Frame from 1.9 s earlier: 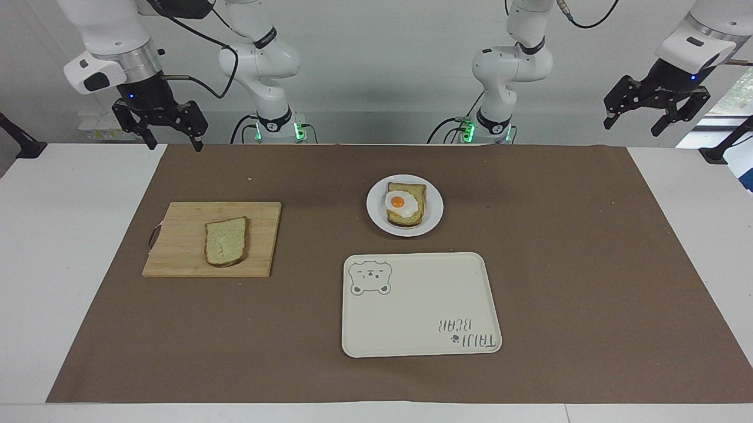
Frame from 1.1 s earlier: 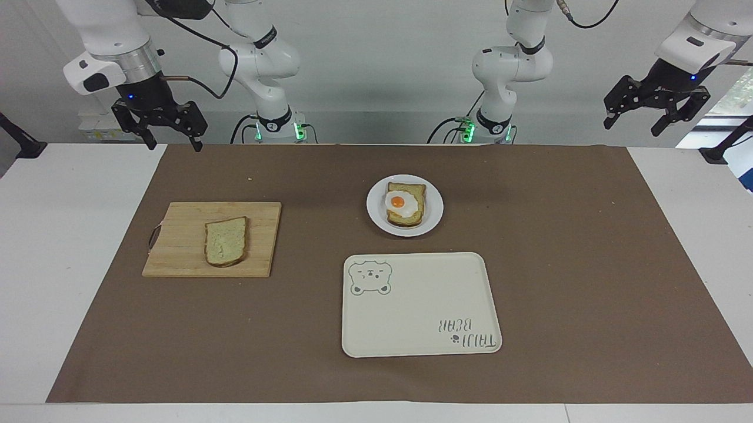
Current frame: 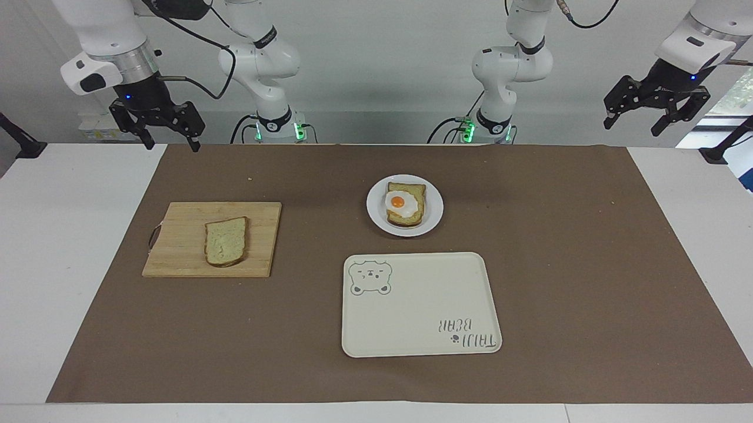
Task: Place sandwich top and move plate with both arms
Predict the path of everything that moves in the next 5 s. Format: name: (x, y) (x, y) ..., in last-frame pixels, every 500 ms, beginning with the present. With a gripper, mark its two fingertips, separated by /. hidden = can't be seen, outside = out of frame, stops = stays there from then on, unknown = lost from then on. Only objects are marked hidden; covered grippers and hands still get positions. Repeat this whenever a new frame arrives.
robot's right gripper: (152, 146)/(195, 149) (152, 146)/(195, 149) (152, 147)/(194, 149) (152, 147)/(194, 149) (152, 147)/(195, 150) (152, 147)/(195, 150) (153, 148)/(195, 150) (156, 166)/(196, 169) (161, 203)/(200, 205) (164, 245)/(201, 243) (184, 252)/(218, 247)

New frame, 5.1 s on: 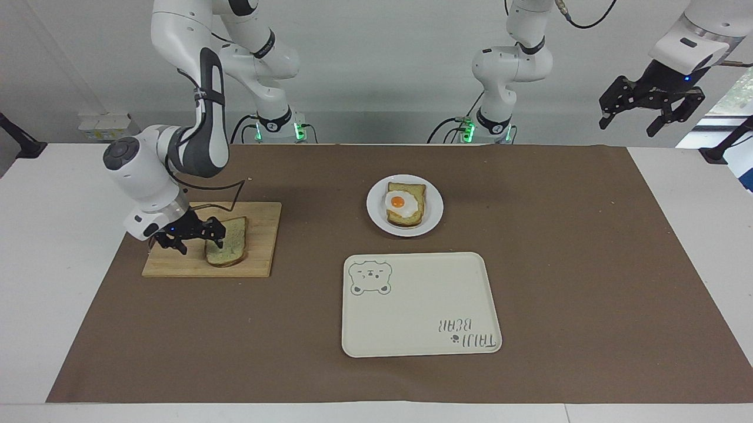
plain bread slice: (226, 241) (226, 241) (226, 241) (226, 240) (227, 236) (235, 220) (257, 207) (308, 203) (362, 203) (400, 201) (407, 205)
robot's right gripper: (186, 252)/(219, 246) (192, 248)/(224, 242) (207, 248)/(221, 245) (209, 246)/(212, 246) (207, 237)/(210, 237) (217, 221)/(220, 220) (240, 210)/(242, 208) (289, 208)/(292, 206) (342, 206)/(345, 205) (385, 199)/(388, 198) (392, 205)/(394, 205)

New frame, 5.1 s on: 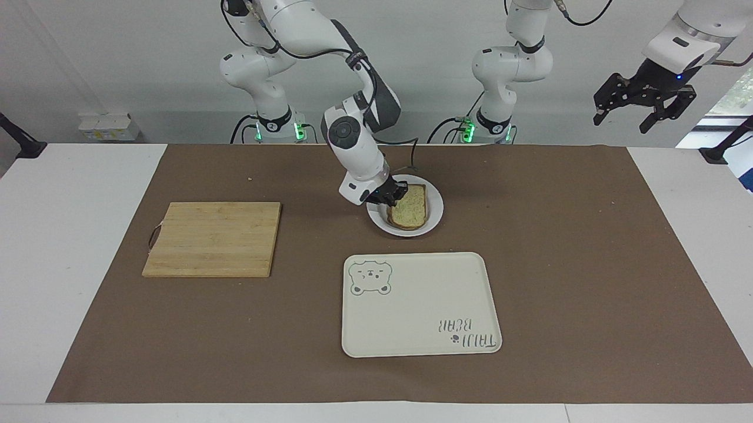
plain bread slice: (407, 206) (407, 206) (407, 206) (407, 206) (407, 206) (407, 206) (407, 206) (402, 205) (404, 208) (426, 238) (431, 274)
white round plate: (405, 206) (405, 206) (405, 206) (405, 206) (405, 206) (405, 206) (405, 206) (401, 206) (403, 209) (424, 240) (429, 276)
toast with fried egg: (405, 204) (405, 204) (405, 204) (405, 204) (405, 204) (405, 204) (405, 204) (401, 205) (403, 208) (423, 239) (428, 274)
robot's left gripper: (599, 122)/(642, 128) (588, 120)/(630, 128) (545, 129)/(577, 143) (479, 163)/(502, 179) (450, 179)/(465, 196) (442, 196)/(452, 211) (431, 203)/(436, 209) (431, 207)/(432, 208) (434, 210)/(434, 211) (457, 232)/(458, 233) (468, 272)/(469, 273)
robot's right gripper: (391, 206)/(394, 205) (378, 211)/(398, 206) (327, 219)/(360, 213) (284, 212)/(318, 208) (238, 198)/(275, 197) (203, 186)/(241, 187) (170, 156)/(208, 159) (153, 133)/(196, 136) stops

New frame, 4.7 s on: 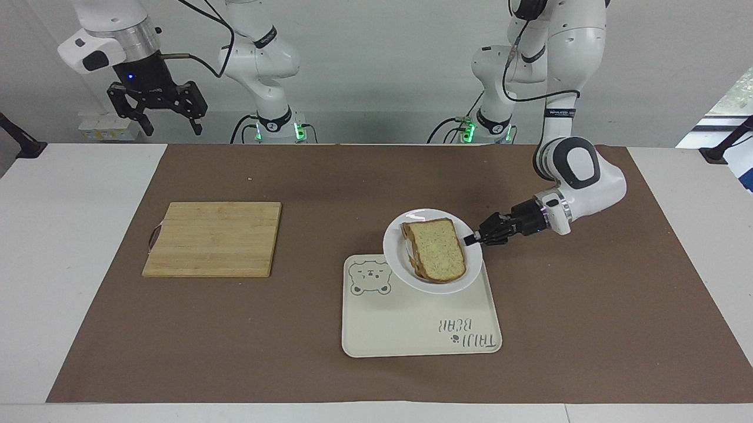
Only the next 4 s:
plain bread slice: (435, 249) (429, 285) (428, 300) stops
white round plate: (433, 251) (427, 288) (426, 301) stops
toast with fried egg: (432, 250) (427, 286) (427, 300) stops
robot's left gripper: (467, 244)/(467, 245) (464, 281)/(464, 281) (459, 291)/(460, 291) (494, 286)/(512, 294) (559, 235)/(600, 249) (612, 149)/(661, 159) (612, 110)/(659, 119) (593, 136)/(635, 139) (589, 131)/(631, 136)

